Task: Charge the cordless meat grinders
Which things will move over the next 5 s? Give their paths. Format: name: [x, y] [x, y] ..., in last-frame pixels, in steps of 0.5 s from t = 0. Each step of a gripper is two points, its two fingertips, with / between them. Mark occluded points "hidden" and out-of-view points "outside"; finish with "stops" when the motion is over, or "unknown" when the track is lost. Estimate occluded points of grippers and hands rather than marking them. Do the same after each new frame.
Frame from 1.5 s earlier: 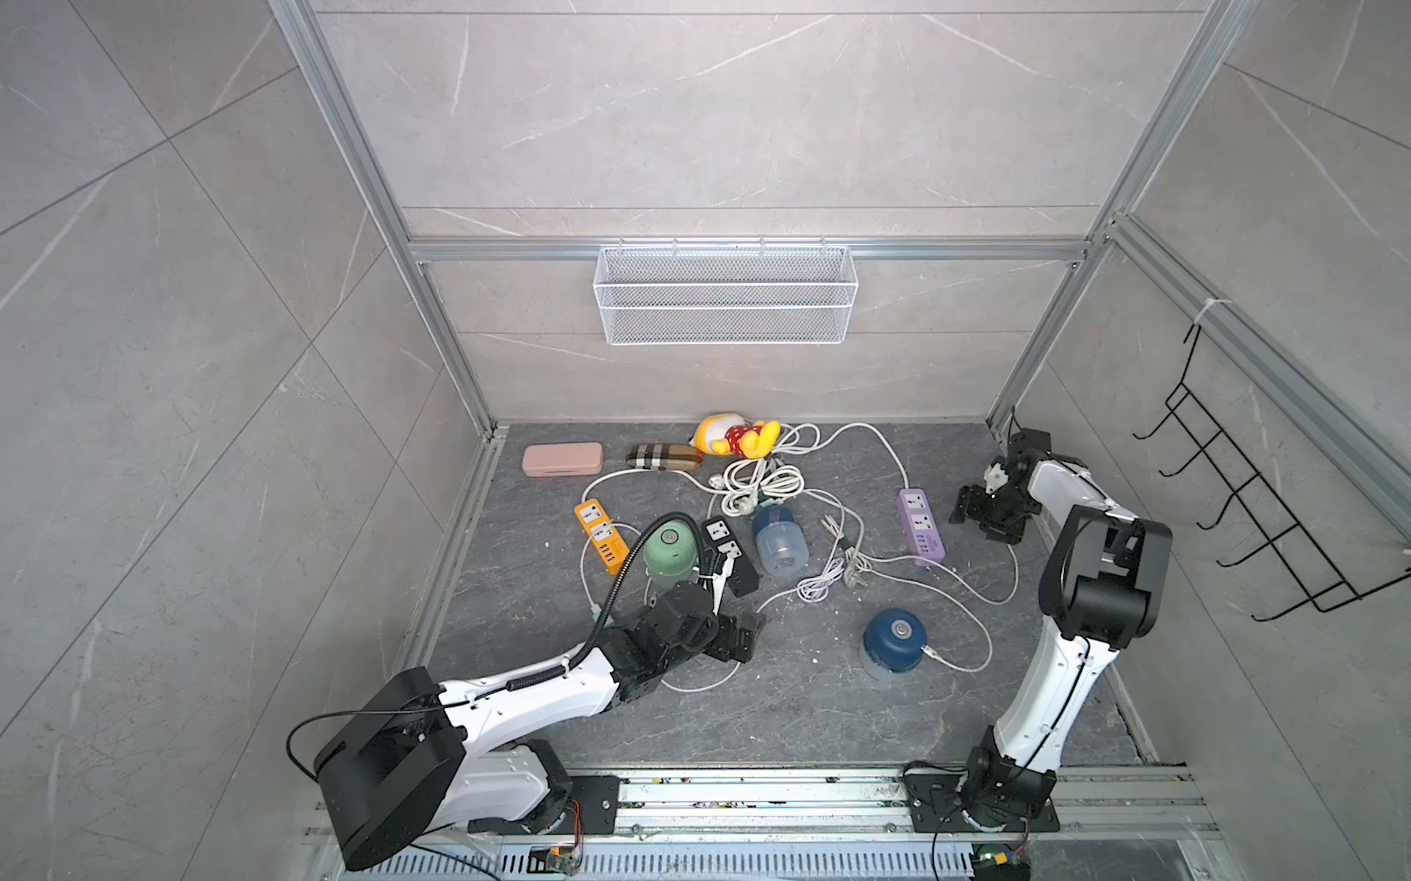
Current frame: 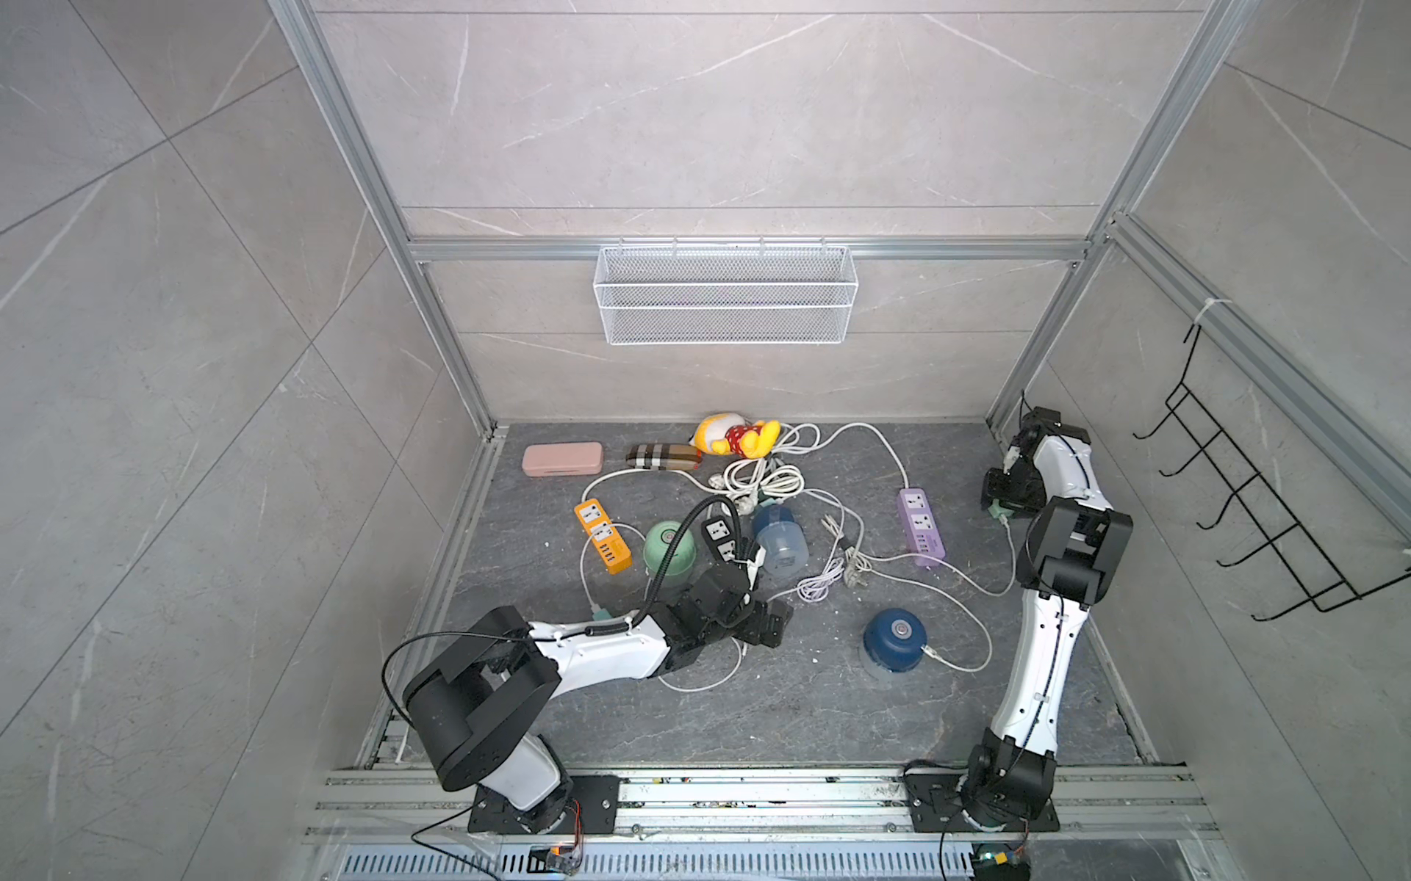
green charger plug: [1001, 509] hidden hidden [970, 512] [959, 513] [948, 515] [906, 476] [815, 492] [780, 507] stops
white charging cable: [948, 588] [946, 587] [944, 586] [942, 589] [939, 589] [935, 590] [930, 591] [919, 591] stops
robot's left gripper: [742, 595]/[791, 612] [742, 597]/[791, 613] [744, 597]/[793, 612] [735, 597]/[783, 612] [729, 597]/[778, 613] [733, 597]/[779, 611] [729, 535]/[766, 525] [735, 529]/[758, 501] [755, 526]/[770, 502] stops
robot's right gripper: [984, 509]/[1013, 516] [979, 503]/[1011, 513] [975, 513]/[998, 519] [959, 534]/[990, 542] [959, 547]/[973, 551] [958, 550]/[959, 550] [926, 493]/[928, 493] [833, 517]/[834, 517] [795, 536]/[797, 535] stops

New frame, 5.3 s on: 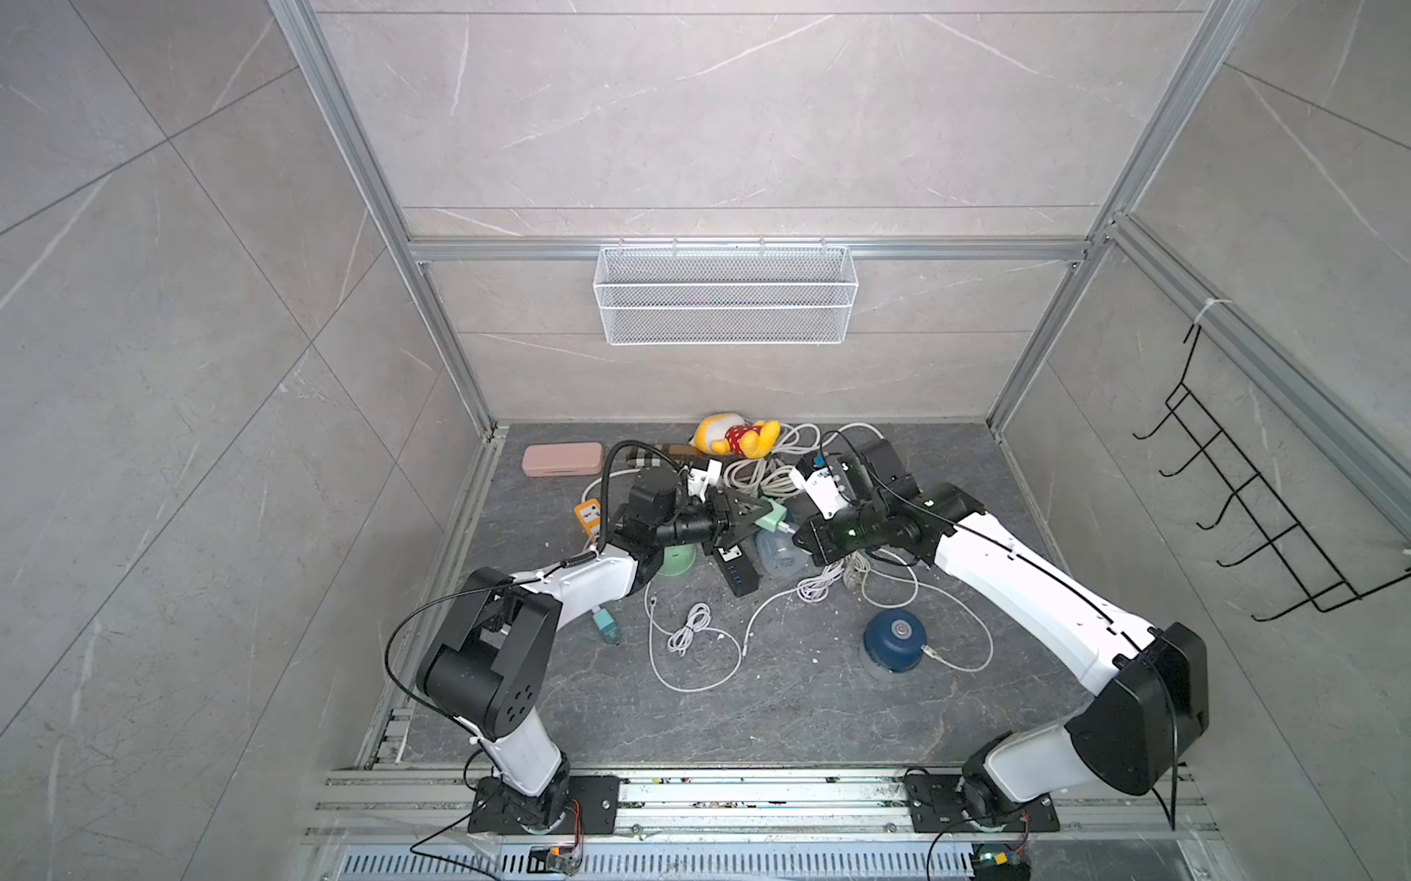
green charger plug: [772, 515] [772, 518] [769, 512] [762, 494] [755, 476] [750, 468] [747, 472] [745, 476] [833, 468] [908, 495] [908, 503]
white charging cable: [915, 588] [916, 588] [917, 588] [916, 588] [915, 588] [914, 588] [913, 586] [913, 586] [926, 579] [943, 579] [946, 580]
robot's left gripper: [764, 522]/[772, 509] [767, 517]/[771, 508] [764, 522]/[768, 513] [753, 480]/[756, 472] [746, 476]/[747, 468] [742, 479]/[742, 470] [742, 476]/[742, 468] [741, 474]/[740, 465] [710, 515]/[725, 486] [735, 572]/[773, 566] [745, 582]/[783, 578]
robot's right gripper: [795, 541]/[797, 540] [797, 544]/[799, 543] [782, 522]/[813, 513] [762, 533]/[790, 543] [746, 494]/[766, 511] [750, 467]/[763, 484] [746, 459]/[753, 469] [741, 459]/[747, 467] [834, 430]/[846, 436] [908, 464]/[925, 465] [920, 476]/[936, 478]

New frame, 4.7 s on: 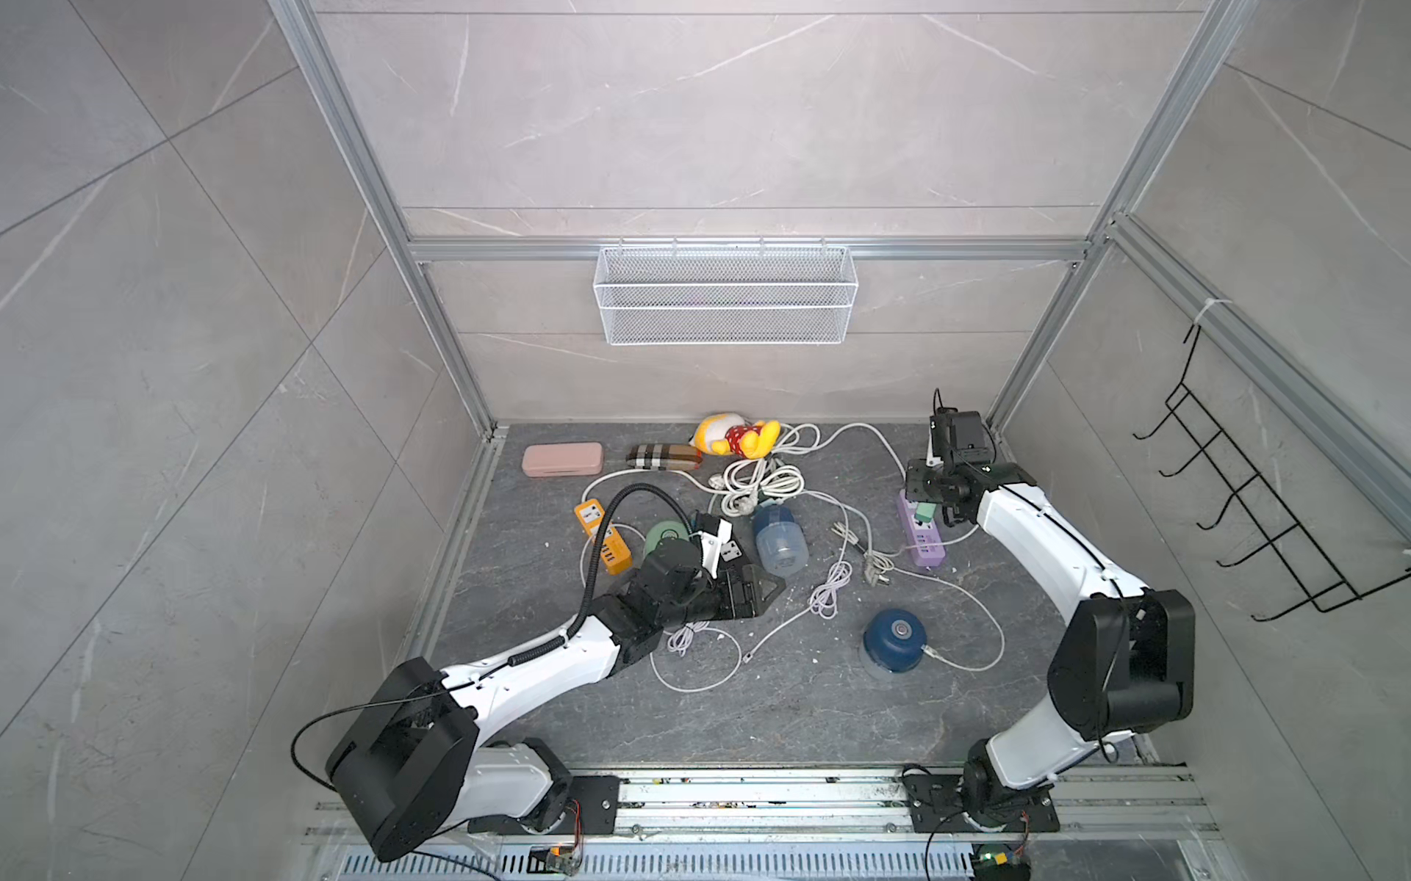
green charger plug: [924, 511] [900, 498] [875, 486] [851, 474] [849, 476] [847, 473] [842, 466] [836, 472] stops
robot's left gripper: [744, 588]/[783, 584] [751, 560]/[783, 547] [806, 495]/[805, 460] [834, 487]/[830, 455] [840, 482]/[834, 456] [851, 486]/[846, 466] [843, 477]/[839, 464] [836, 479]/[833, 467] stops
robot's right gripper: [919, 479]/[935, 480] [908, 471]/[922, 474] [882, 439]/[892, 444] [849, 428]/[857, 433] [845, 426]/[853, 430] [844, 427]/[850, 431] [841, 427]/[853, 435] [831, 457]/[853, 477] [834, 468]/[847, 485] [837, 470]/[844, 480] [833, 464]/[840, 473]

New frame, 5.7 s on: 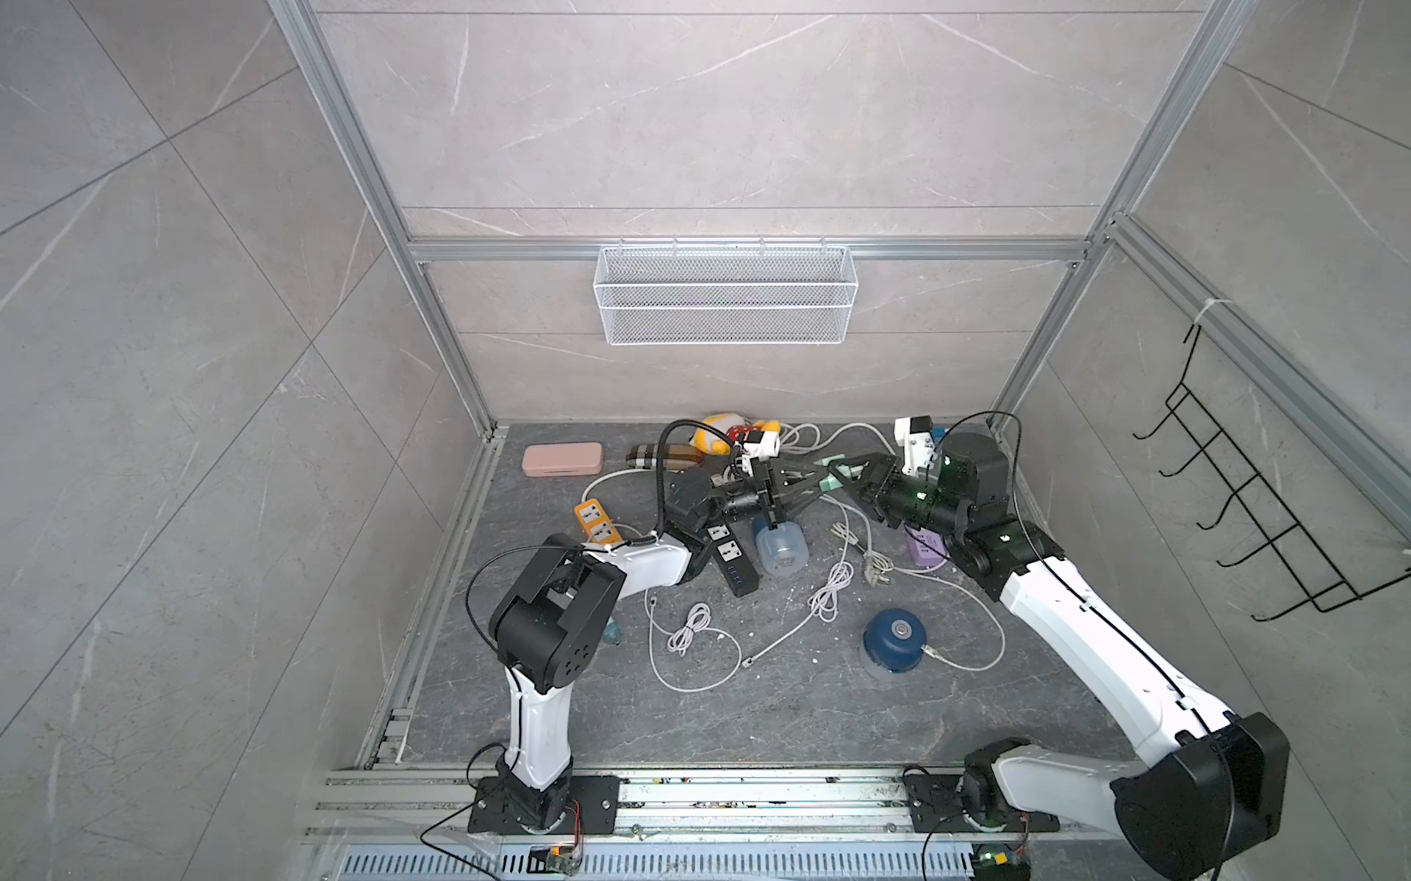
green charger plug: [831, 474] [827, 469] [878, 482] hidden hidden hidden hidden hidden hidden hidden hidden
robot's left gripper: [832, 487]/[831, 476] [830, 484]/[828, 470] [771, 519]/[784, 485] [727, 586]/[762, 578] stops
robot's right gripper: [826, 467]/[835, 479] [825, 465]/[830, 473] [872, 480]/[885, 485] [926, 504]/[941, 506] [928, 508]/[941, 509] [926, 504]/[940, 505] [927, 503]/[940, 503] [927, 505]/[940, 506] [927, 512]/[940, 512] [930, 523]/[943, 524] [935, 541]/[949, 541]

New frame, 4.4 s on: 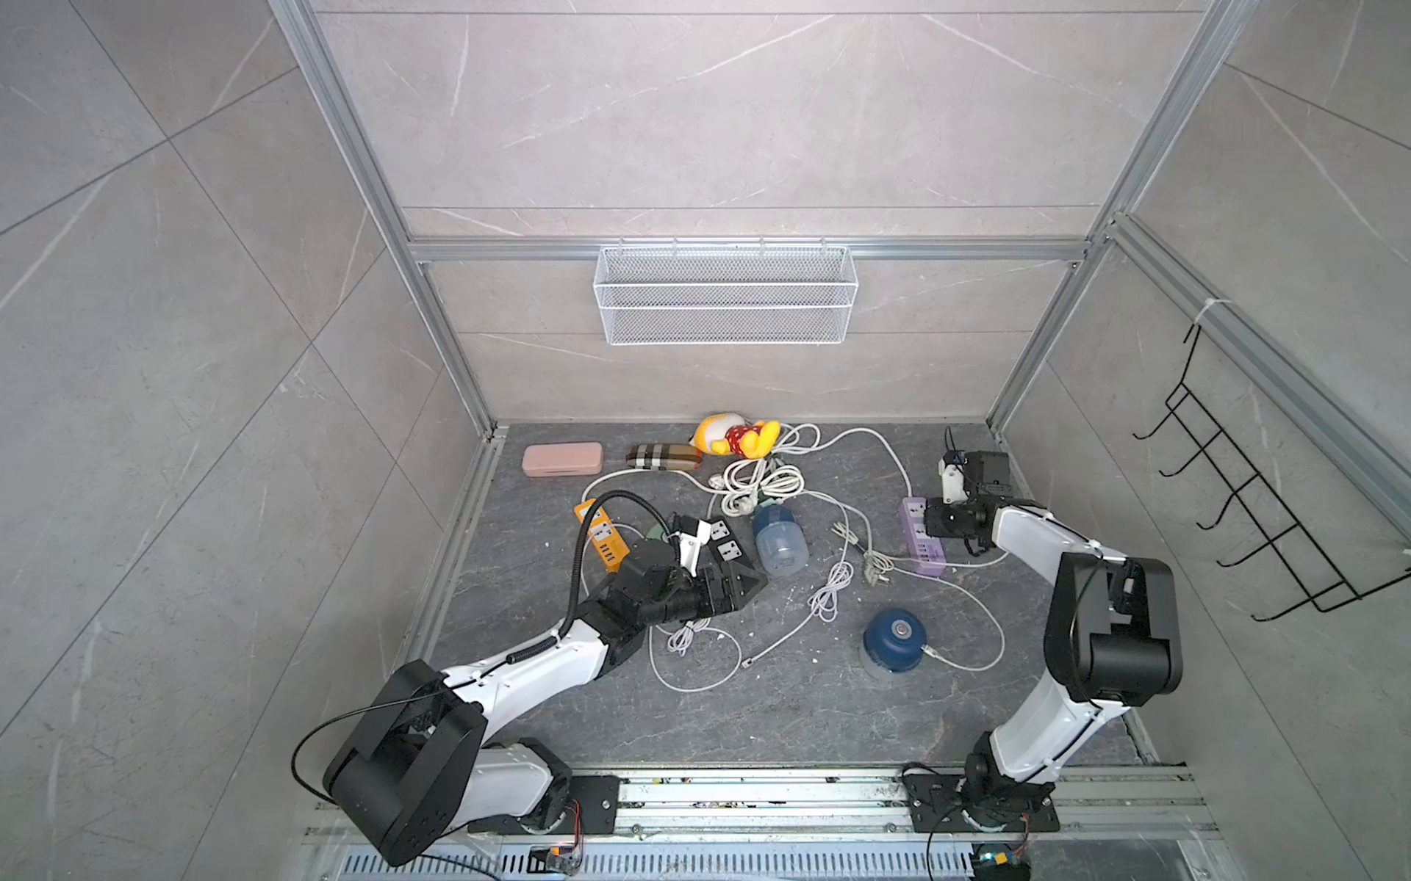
robot's right gripper: [928, 518]/[942, 519] [935, 540]/[949, 540] [935, 541]/[949, 542] [935, 541]/[949, 542] [941, 537]/[955, 536] [948, 535]/[962, 534] [949, 528]/[963, 526] [948, 542]/[975, 540] [929, 556]/[980, 553] [918, 541]/[958, 542] [899, 517]/[933, 525]

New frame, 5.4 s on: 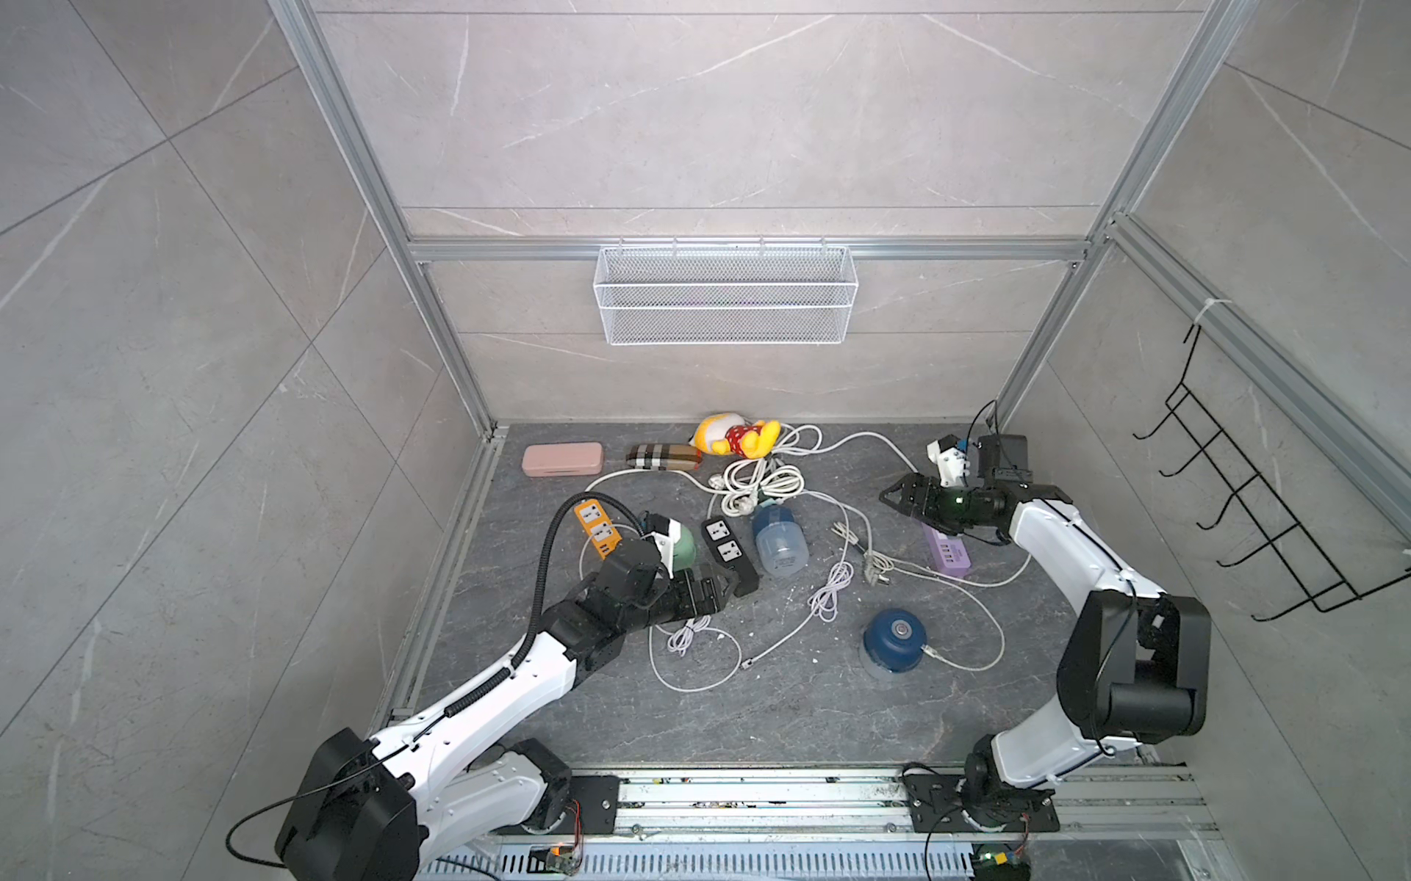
round dark blue meat grinder: [893, 641] [893, 641] [893, 641] [914, 640] [936, 639] stops
robot's left gripper: [692, 589]/[736, 579] [668, 593]/[718, 581] [660, 594]/[710, 581] [655, 598]/[707, 584] [666, 606]/[716, 593] [667, 608]/[717, 594] [658, 608]/[707, 593] [657, 606]/[705, 590] [668, 600]/[714, 582] [711, 544]/[745, 526] [738, 550]/[776, 548]
robot's right gripper: [881, 497]/[910, 511] [800, 536]/[832, 540] [794, 656]/[837, 651] [810, 644]/[857, 642] [841, 633]/[887, 638] [799, 593]/[850, 598] [757, 545]/[807, 544] [756, 557]/[805, 553] [767, 566]/[809, 559] [777, 588]/[809, 565] [763, 594]/[790, 568]

